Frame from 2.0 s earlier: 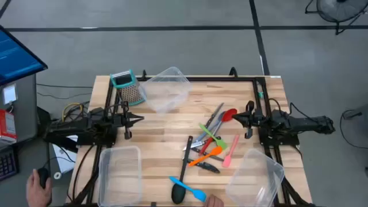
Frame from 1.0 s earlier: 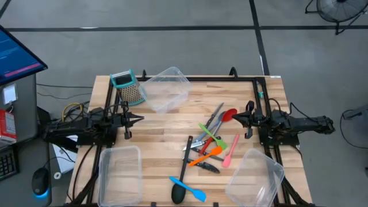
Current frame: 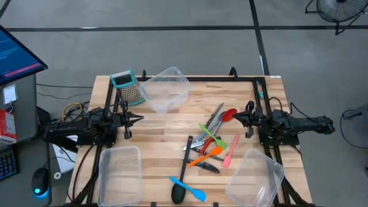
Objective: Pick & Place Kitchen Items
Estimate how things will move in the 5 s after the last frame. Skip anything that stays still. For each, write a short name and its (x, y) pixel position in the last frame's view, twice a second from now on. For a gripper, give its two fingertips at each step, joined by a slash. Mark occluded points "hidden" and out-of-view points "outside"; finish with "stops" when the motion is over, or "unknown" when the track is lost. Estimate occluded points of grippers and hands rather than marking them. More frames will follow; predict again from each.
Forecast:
robot's left gripper: (144, 118)/(144, 118) (144, 117)/(144, 117) (144, 119)/(144, 120) (139, 118)/(139, 118) (138, 112)/(137, 113) (167, 116)/(165, 124) (185, 115)/(186, 124) (188, 116)/(190, 126) (191, 114)/(193, 123) (201, 120)/(202, 129) (205, 121)/(204, 132)

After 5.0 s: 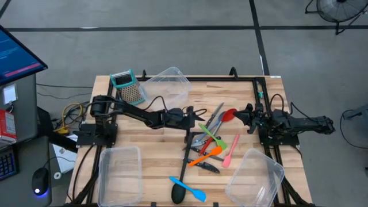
green spatula: (214, 137) (214, 137) (214, 137) (214, 137) (214, 137) (214, 138) (215, 135) (217, 131) (214, 125) (205, 117) (182, 127)
robot's left gripper: (205, 121)/(204, 132) (205, 122)/(205, 134) (205, 122)/(205, 134) (205, 123)/(204, 134) (204, 123)/(204, 134) (204, 126)/(204, 133) (204, 128)/(204, 131) (204, 129)/(204, 129) (205, 124)/(205, 124) (189, 116)/(189, 116) (161, 119)/(161, 119)

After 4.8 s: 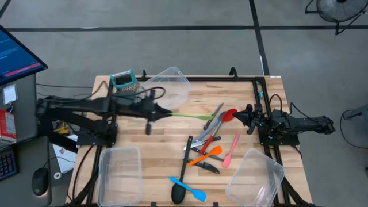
green spatula: (191, 116) (167, 143) (142, 172) (127, 186) (122, 177) (119, 169) (121, 168) (124, 168) (117, 161) stops
robot's left gripper: (171, 114)/(171, 114) (145, 134)/(145, 135) (122, 157)/(122, 157) (111, 168)/(111, 168) (111, 160)/(111, 161) (107, 157)/(107, 157) (112, 156)/(112, 157) (115, 158)/(115, 158) (116, 155)/(115, 159) (122, 159)/(118, 166) (156, 140)/(153, 151)

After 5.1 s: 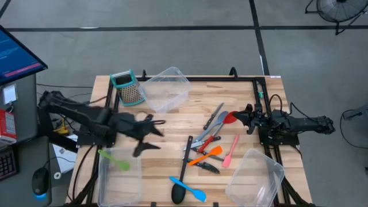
robot's left gripper: (164, 137)/(161, 148) (174, 148)/(172, 157) (174, 148)/(172, 158) (175, 146)/(172, 157) (175, 168)/(171, 179) (179, 167)/(177, 177) (178, 171)/(175, 181) (175, 172)/(172, 182) (174, 173)/(171, 182) (174, 175)/(172, 180) (174, 177)/(174, 177)

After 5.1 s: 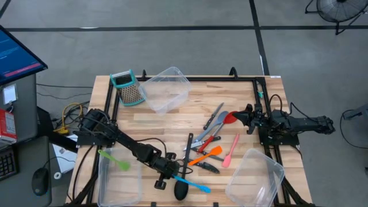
blue spatula: (191, 183) (193, 182) (188, 171) (187, 168) (183, 164) (176, 156) (156, 151) (134, 152) (126, 169) (128, 177) (128, 180)
robot's left gripper: (174, 177)/(174, 177) (175, 176)/(175, 176) (176, 164)/(176, 165) (176, 163)/(176, 163) (177, 159)/(177, 159) (173, 150)/(173, 150) (155, 142)/(155, 142) (128, 141)/(128, 141) (127, 159)/(127, 159) (127, 167)/(127, 167) (128, 168)/(128, 168)

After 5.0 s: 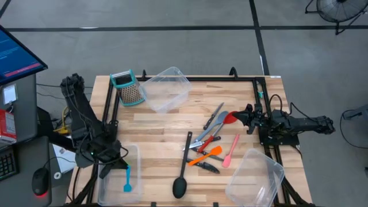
robot's left gripper: (128, 168)/(128, 168) (128, 169)/(126, 174) (132, 163)/(126, 170) (162, 137)/(162, 146) (188, 141)/(190, 150) (185, 143)/(186, 153) (158, 137)/(155, 146) (133, 152)/(128, 159) (130, 157)/(128, 160) (124, 163)/(124, 163) (123, 163)/(123, 163)
robot's right gripper: (232, 114)/(232, 113) (232, 114)/(232, 113) (232, 114)/(232, 113) (232, 114)/(232, 113) (232, 114)/(232, 113) (232, 114)/(232, 113) (235, 105)/(235, 105) (256, 89)/(256, 88) (232, 84)/(232, 83) (202, 111)/(203, 108) (203, 130)/(205, 120)

